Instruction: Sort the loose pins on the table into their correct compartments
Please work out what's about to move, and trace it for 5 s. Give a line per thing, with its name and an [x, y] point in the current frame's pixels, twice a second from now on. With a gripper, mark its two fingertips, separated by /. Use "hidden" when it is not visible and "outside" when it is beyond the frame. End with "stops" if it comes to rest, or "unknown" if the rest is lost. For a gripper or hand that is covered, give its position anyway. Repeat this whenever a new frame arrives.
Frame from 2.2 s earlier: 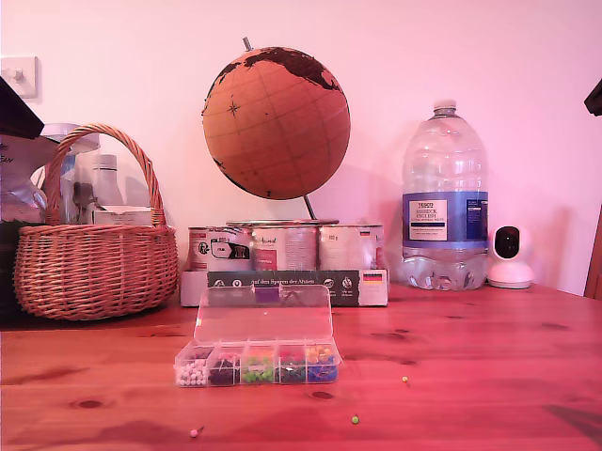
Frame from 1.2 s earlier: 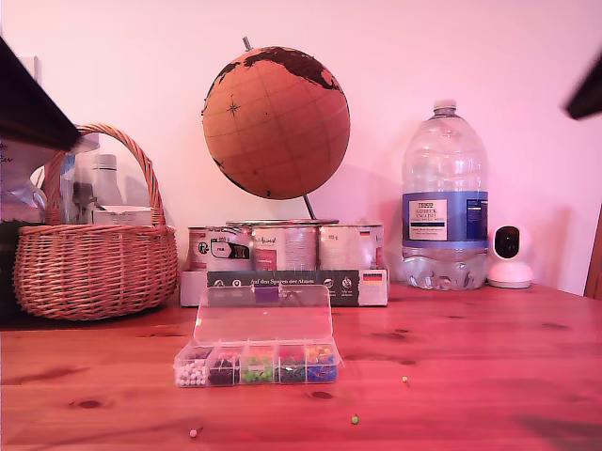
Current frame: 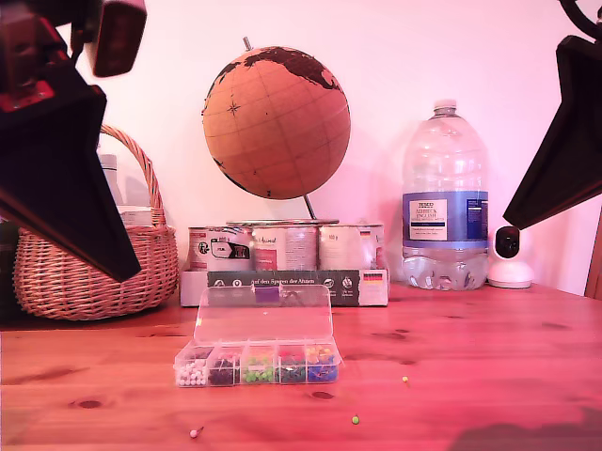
robot's left gripper: [131, 277]/[131, 277] [117, 286]/[118, 286] [148, 267]/[148, 267] [123, 311]/[123, 311] [82, 345]/[95, 341] [170, 314]/[194, 308] [191, 369]/[216, 366] [191, 371]/[217, 368] [185, 414]/[212, 412] [185, 432]/[212, 431] [185, 433]/[207, 432]
robot's right gripper: [511, 225]/[511, 225] [507, 222]/[507, 222] [505, 220]/[505, 220] [504, 219]/[504, 219] [503, 219]/[504, 219] [499, 215]/[499, 215] [498, 215]/[499, 215] [494, 212]/[495, 212] [487, 207]/[488, 207] stops

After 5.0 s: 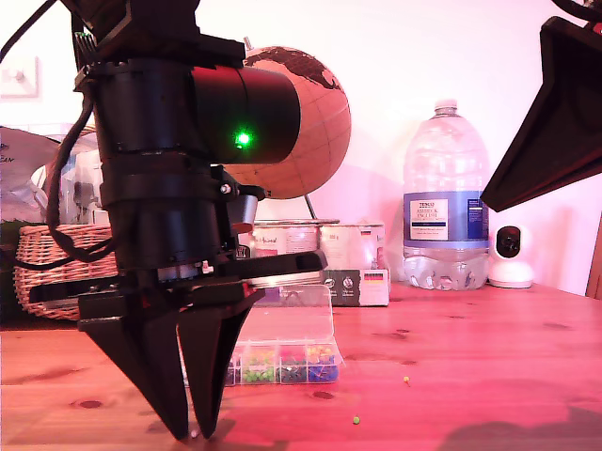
robot's left gripper: [185, 433]/[207, 432] [192, 432]/[207, 432] [200, 434]/[203, 434] [210, 432]/[212, 432] [211, 433]/[213, 433] [204, 436]/[205, 436] [219, 356]/[221, 356] [223, 311]/[224, 310] [228, 252]/[229, 252] [245, 265]/[246, 265] [236, 315]/[237, 315]

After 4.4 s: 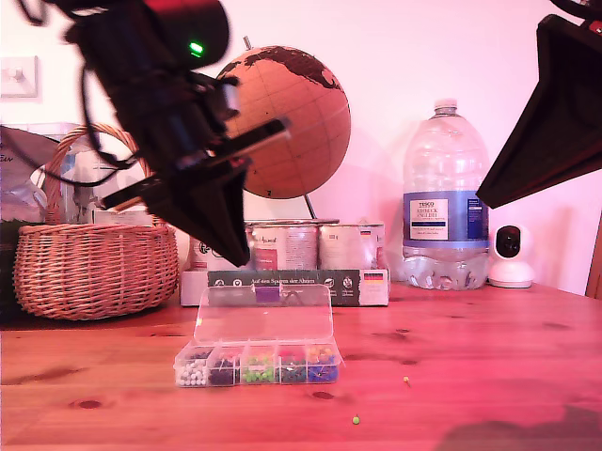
robot's left gripper: [242, 265]/[243, 264] [240, 296]/[241, 296] [235, 327]/[236, 327] [235, 327]/[236, 327] [235, 328]/[242, 327] [253, 248]/[253, 248] [287, 159]/[288, 159] [228, 176]/[228, 175] [195, 238]/[195, 238] [197, 250]/[197, 249] [197, 249]/[197, 249]
robot's right gripper: [482, 202]/[483, 203] [482, 202]/[482, 203] [482, 202]/[482, 202] [482, 202]/[482, 202] [481, 202]/[482, 202] [482, 204]/[483, 205] [464, 275]/[464, 276] [463, 265]/[464, 265] [454, 220]/[455, 221] [439, 277]/[441, 277] [406, 331]/[411, 332]

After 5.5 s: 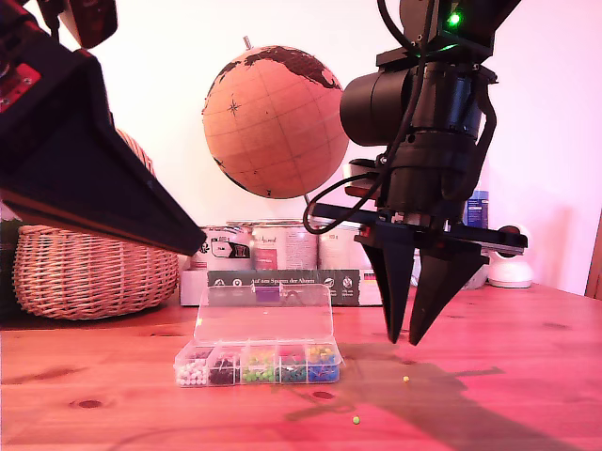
yellow-headed pin: [405, 380] [405, 380] [405, 380] [405, 380] [405, 380] [405, 380] [402, 380] [396, 375] [384, 349] [354, 328] [312, 310]
robot's right gripper: [396, 346]/[411, 348] [399, 346]/[414, 347] [403, 382]/[418, 382] [402, 381]/[416, 381] [400, 381]/[413, 382] [398, 385]/[412, 386] [400, 385]/[406, 385] [397, 383]/[399, 384] [397, 373]/[399, 373] [336, 322]/[338, 322] [312, 313]/[313, 313]

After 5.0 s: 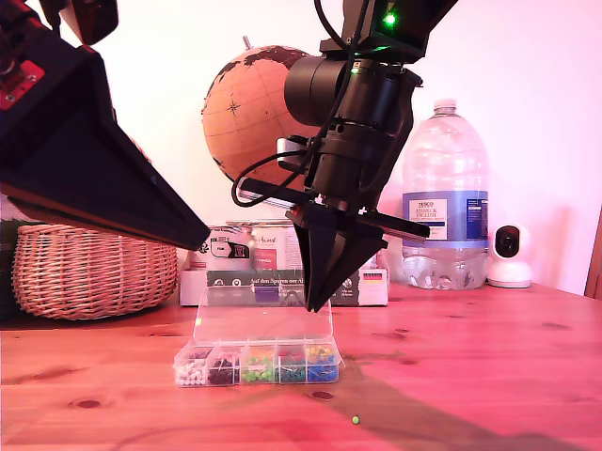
yellow-headed pin: [312, 310] [316, 318] [314, 328] [319, 330] [326, 342] [322, 352] stops
robot's left gripper: [203, 241]/[203, 241] [202, 242]/[203, 242] [201, 244]/[201, 244] [200, 244]/[201, 244] [200, 244]/[200, 244] [198, 249]/[198, 248] [190, 249]/[190, 249] [177, 266]/[177, 265] [172, 275]/[173, 275] [175, 273]/[175, 273] [177, 271]/[177, 270]
robot's right gripper: [312, 313]/[313, 313] [314, 322]/[316, 322] [313, 330]/[315, 330] [313, 331]/[319, 332] [337, 327]/[338, 327] [297, 197]/[298, 197] [306, 164]/[307, 164] [334, 244]/[335, 244] [345, 343]/[347, 343] [347, 336]/[352, 337] [353, 385]/[362, 386]

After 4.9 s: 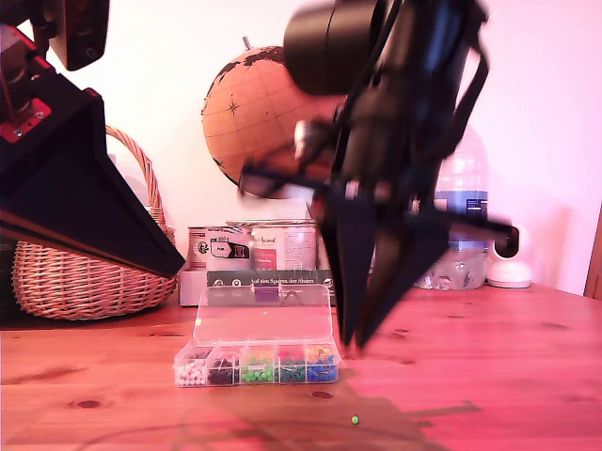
robot's right gripper: [346, 352]/[354, 353] [358, 414]/[370, 415] [344, 408]/[358, 409] [344, 409]/[357, 410] [343, 408]/[356, 410] [339, 421]/[352, 422] [341, 424]/[355, 425] [347, 425]/[350, 425] [348, 425]/[351, 425] [332, 382]/[334, 382] [293, 338]/[295, 338]

